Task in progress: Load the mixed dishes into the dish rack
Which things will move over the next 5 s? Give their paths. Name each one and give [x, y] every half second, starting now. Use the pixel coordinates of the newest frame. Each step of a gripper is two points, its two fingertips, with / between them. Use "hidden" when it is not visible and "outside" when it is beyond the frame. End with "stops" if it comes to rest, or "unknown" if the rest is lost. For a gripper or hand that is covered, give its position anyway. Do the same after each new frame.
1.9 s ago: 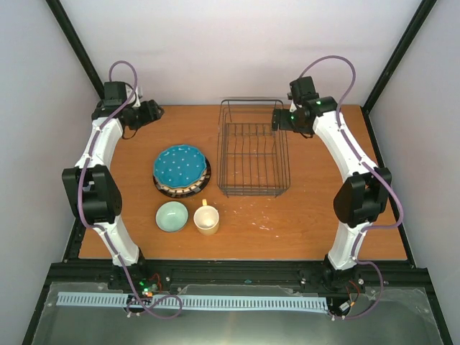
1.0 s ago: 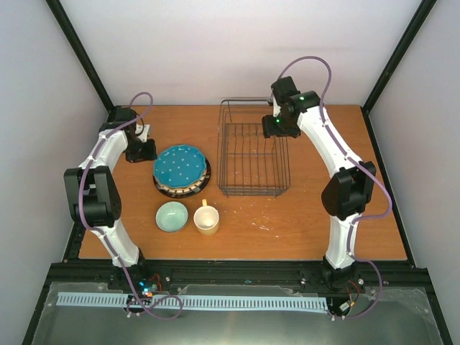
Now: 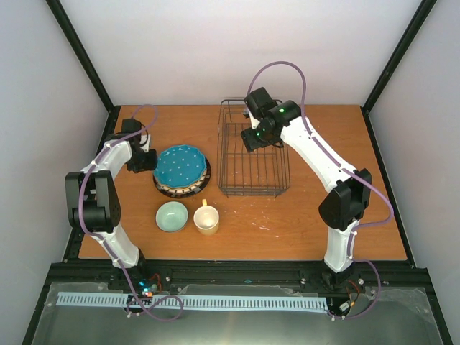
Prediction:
blue polka-dot plate: [180, 165] [180, 165] [181, 166] [181, 163] [180, 155] [183, 135] [193, 120] [209, 113] [226, 106] [247, 98] [241, 128]
robot's left gripper: [149, 168]/[155, 167] [155, 169]/[160, 168] [157, 165]/[158, 165] [156, 155]/[158, 155] [155, 147]/[156, 147] [158, 126]/[159, 126] [164, 114]/[166, 114] [170, 115]/[171, 114] [161, 112]/[176, 109] [133, 110]/[158, 104] [114, 125]/[141, 117]
robot's right gripper: [248, 145]/[265, 139] [248, 150]/[265, 144] [248, 151]/[265, 144] [238, 137]/[258, 131] [224, 134]/[240, 131] [219, 132]/[234, 131] [211, 123]/[222, 123] [211, 120]/[213, 121] [218, 119]/[221, 120] [260, 96]/[264, 96] [251, 122]/[255, 122]

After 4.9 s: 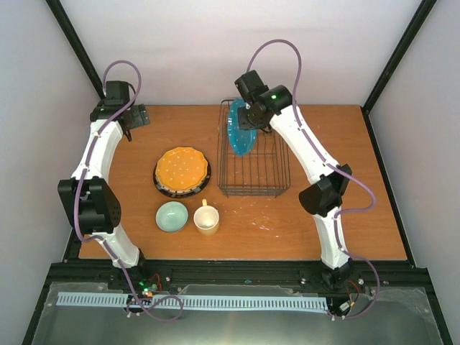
robot's left gripper: [115, 124]/[142, 117] [110, 127]/[137, 120] [108, 129]/[135, 123] [107, 132]/[134, 127] [109, 136]/[136, 131] [110, 141]/[137, 136] [112, 144]/[139, 140] [125, 145]/[151, 141] [147, 156]/[158, 153] [157, 169]/[165, 167] [163, 175]/[164, 175]
robot's right gripper: [249, 122]/[254, 121] [247, 125]/[252, 125] [249, 121]/[253, 122] [244, 125]/[249, 125] [243, 125]/[247, 125] [242, 128]/[246, 128] [233, 128]/[245, 128] [232, 122]/[247, 122] [253, 105]/[270, 106] [272, 99]/[288, 102] [272, 98]/[289, 101]

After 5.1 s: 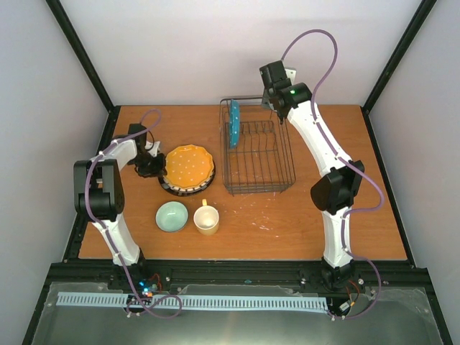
orange polka-dot plate: [188, 166] [187, 161] [185, 131] [188, 113] [189, 111] [194, 105] [250, 71] [261, 103] [255, 120] [250, 125] [257, 123]
robot's left gripper: [165, 175]/[166, 174] [162, 166]/[163, 166] [160, 137]/[161, 137] [160, 118]/[161, 118] [159, 118]/[160, 118] [143, 115]/[164, 113] [114, 112]/[143, 105] [113, 119]/[141, 110] [113, 127]/[141, 119] [110, 128]/[138, 119] [109, 128]/[137, 120]
robot's right gripper: [272, 98]/[288, 101] [260, 94]/[277, 97] [225, 86]/[238, 88] [214, 103]/[223, 105] [204, 113]/[205, 114] [204, 114]/[206, 115] [265, 76]/[270, 76] [269, 110]/[273, 110] [264, 119]/[268, 119] [257, 123]/[261, 123] [265, 119]/[269, 119]

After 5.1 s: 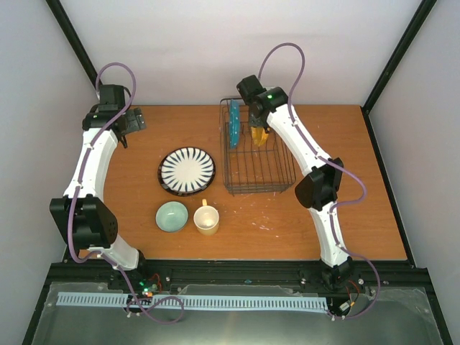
orange polka-dot plate: [259, 122] [259, 123] [259, 121] [257, 117] [253, 121] [252, 124] [251, 125] stops
robot's left gripper: [109, 128]/[137, 121] [109, 128]/[137, 120] [109, 128]/[137, 120] [109, 130]/[138, 122] [109, 131]/[137, 124] [108, 132]/[137, 125] [107, 133]/[136, 126] [106, 133]/[135, 127] [106, 133]/[135, 128] [122, 141]/[149, 135] [146, 160]/[166, 154]
robot's right gripper: [266, 120]/[270, 120] [266, 120]/[270, 120] [266, 118]/[270, 118] [264, 115]/[268, 115] [261, 118]/[265, 118] [259, 122]/[262, 122] [257, 123]/[261, 123] [258, 125]/[262, 125] [257, 132]/[261, 131] [254, 131]/[267, 130] [275, 99]/[292, 101]

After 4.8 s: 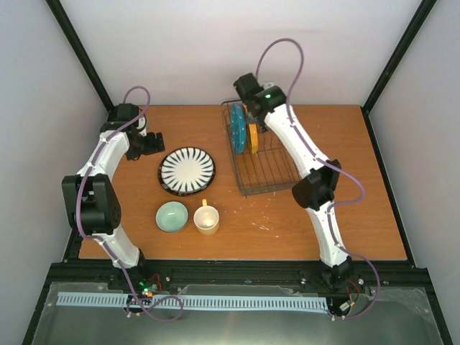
white plate with dark stripes: [187, 170] [187, 170] [187, 170] [189, 169] [194, 168] [197, 168] [199, 167] [196, 166] [187, 159] [190, 153] [189, 145]
robot's left gripper: [141, 154]/[164, 148] [152, 167]/[167, 162] [157, 172]/[169, 167] [163, 176]/[174, 172] [170, 177]/[177, 174] [174, 175]/[175, 175] [176, 173]/[176, 173] [173, 168]/[174, 168] [162, 157]/[163, 157] [166, 151]/[166, 151] [164, 143]/[165, 143]
robot's right gripper: [261, 115]/[276, 115] [281, 91]/[299, 93] [284, 90]/[301, 92] [283, 92]/[301, 94] [283, 95]/[300, 97] [282, 95]/[299, 97] [279, 94]/[296, 95] [261, 90]/[277, 91] [234, 97]/[247, 97] [216, 117]/[226, 117] [204, 129]/[214, 128]

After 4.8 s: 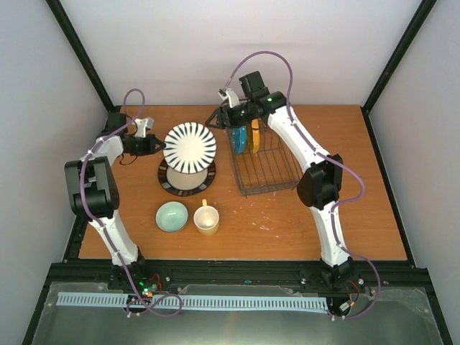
white plate with dark stripes: [190, 147] [188, 140] [187, 135] [186, 130] [200, 117] [258, 87] [282, 90] [271, 109] [270, 115] [269, 120] [267, 120]
robot's left gripper: [165, 146]/[165, 145] [162, 138]/[163, 138] [159, 131]/[160, 131] [159, 127]/[160, 127] [143, 120]/[162, 118] [112, 118]/[137, 111] [108, 119]/[134, 111] [109, 123]/[135, 115] [107, 125]/[134, 117] [112, 137]/[139, 130] [113, 137]/[139, 130]
robot's right gripper: [206, 125]/[216, 124] [206, 129]/[217, 128] [207, 130]/[218, 129] [203, 132]/[203, 132] [204, 129]/[205, 129] [284, 87]/[287, 87] [284, 106]/[286, 106] [279, 111]/[281, 111] [278, 119]/[279, 119] [275, 121]/[276, 120] [272, 124]/[274, 124]

